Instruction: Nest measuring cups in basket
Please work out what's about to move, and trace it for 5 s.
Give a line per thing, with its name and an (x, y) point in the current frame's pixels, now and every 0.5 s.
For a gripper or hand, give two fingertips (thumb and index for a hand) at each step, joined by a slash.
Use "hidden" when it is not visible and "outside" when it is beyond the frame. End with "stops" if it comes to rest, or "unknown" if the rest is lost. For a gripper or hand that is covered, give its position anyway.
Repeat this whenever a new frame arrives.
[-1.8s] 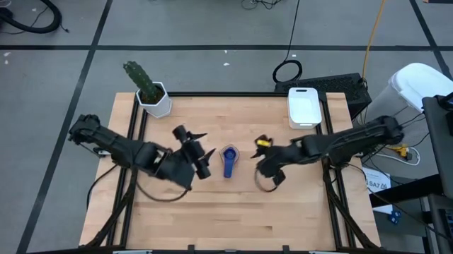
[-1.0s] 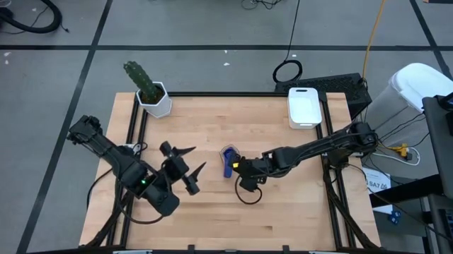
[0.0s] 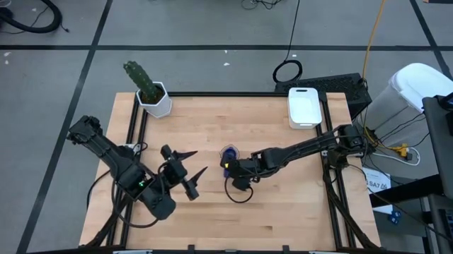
robot's right gripper: (234, 171)/(225, 166) (229, 173)/(221, 168) (229, 171)/(220, 165) (227, 166)/(219, 160) (236, 165)/(229, 159) (231, 163)/(224, 157) (237, 163)/(230, 156) (237, 159)/(230, 152) (236, 158)/(230, 150) (238, 159)/(232, 152) (240, 160)/(234, 152)

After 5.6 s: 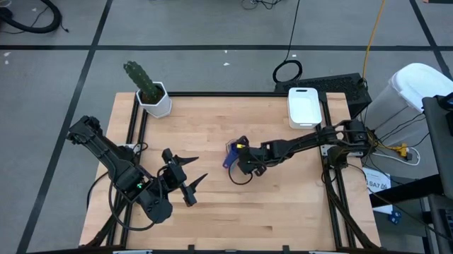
stack of colorful measuring cups: (233, 152) (234, 153) (234, 153) (235, 153) (237, 153) (240, 153) (244, 155) (249, 156) stops
robot's left gripper: (200, 158)/(208, 174) (200, 158)/(208, 174) (200, 159)/(208, 175) (200, 159)/(208, 175) (201, 160)/(208, 176) (201, 161)/(208, 176) (201, 161)/(208, 176) (201, 161)/(208, 177) (201, 161)/(209, 177) (202, 167)/(209, 183) (203, 167)/(209, 184)
robot's right gripper: (245, 160)/(239, 152) (242, 160)/(236, 151) (244, 160)/(238, 151) (246, 160)/(240, 151) (247, 161)/(242, 152) (253, 162)/(247, 153) (262, 166)/(256, 156) (260, 164)/(254, 154) (247, 168)/(241, 159) stops

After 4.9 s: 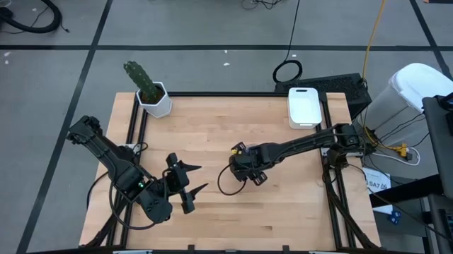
stack of colorful measuring cups: (249, 157) (248, 157) (248, 156) (248, 156) (248, 156) (249, 156) (249, 156) (250, 156) (250, 155) (252, 155) (257, 151)
robot's right gripper: (246, 170)/(239, 159) (246, 170)/(239, 161) (245, 167)/(239, 157) (246, 166)/(239, 157) (245, 166)/(241, 160) (245, 166)/(241, 160) (247, 168)/(243, 161) (247, 167)/(243, 162) (248, 164)/(245, 161) (250, 164)/(246, 160) (251, 154)/(248, 150)

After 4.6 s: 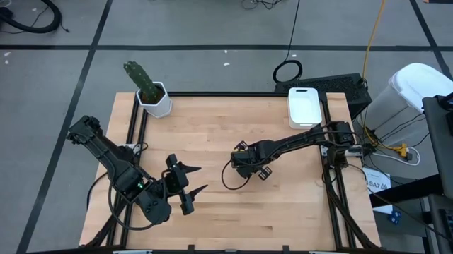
stack of colorful measuring cups: (252, 155) (259, 150) (265, 146) (269, 143) (265, 143) (267, 128) (280, 109) (293, 98) (299, 99) (303, 103) (303, 104)
human hand: outside outside outside outside outside outside outside (297, 252)/(303, 242) (307, 251)/(315, 240) (314, 251)/(321, 240) (315, 250)/(323, 238)
robot's right gripper: (250, 163)/(247, 160) (252, 150)/(249, 146) (254, 144)/(252, 140) (256, 150)/(255, 148) (252, 145)/(252, 144) (246, 127)/(245, 126) (261, 99)/(261, 98) (276, 88)/(276, 87) (286, 90)/(286, 89) (290, 94)/(291, 93) (291, 95)/(291, 94)

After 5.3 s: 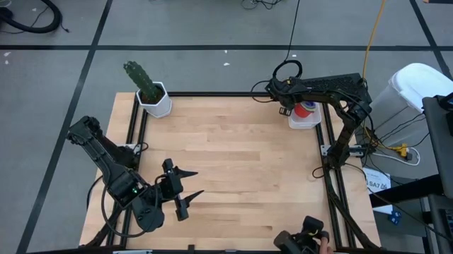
robot's left gripper: (199, 174)/(205, 191) (199, 174)/(205, 191) (199, 174)/(205, 191) (199, 174)/(205, 191) (199, 174)/(205, 191) (199, 173)/(205, 190) (199, 173)/(205, 190) (198, 170)/(204, 187) (203, 161)/(210, 177) (215, 146)/(222, 162) (214, 130)/(221, 145)
robot's right gripper: (291, 95)/(291, 94) (289, 98)/(290, 94) (286, 100)/(288, 94) (286, 93)/(289, 85) (276, 105)/(279, 97) (285, 109)/(287, 102) (283, 106)/(286, 99) (272, 102)/(275, 94) (270, 119)/(273, 109) (292, 133)/(294, 124) (298, 138)/(301, 128)

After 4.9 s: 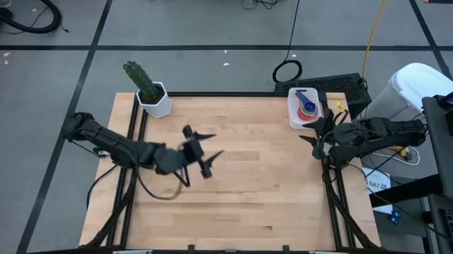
robot's left gripper: (218, 135)/(225, 150) (207, 128)/(213, 142) (210, 130)/(215, 144) (209, 124)/(215, 136) (216, 132)/(219, 143) (220, 139)/(220, 139) (200, 141)/(200, 141) (188, 145)/(188, 145) (186, 150)/(186, 150) (183, 149)/(183, 149) (180, 149)/(180, 149)
robot's right gripper: (299, 136)/(302, 126) (291, 136)/(295, 127) (287, 156)/(285, 147) (295, 145)/(295, 141) (298, 140)/(298, 140) (304, 137)/(304, 137) (303, 135)/(303, 135) (293, 142)/(293, 142) (285, 146)/(285, 146) stops

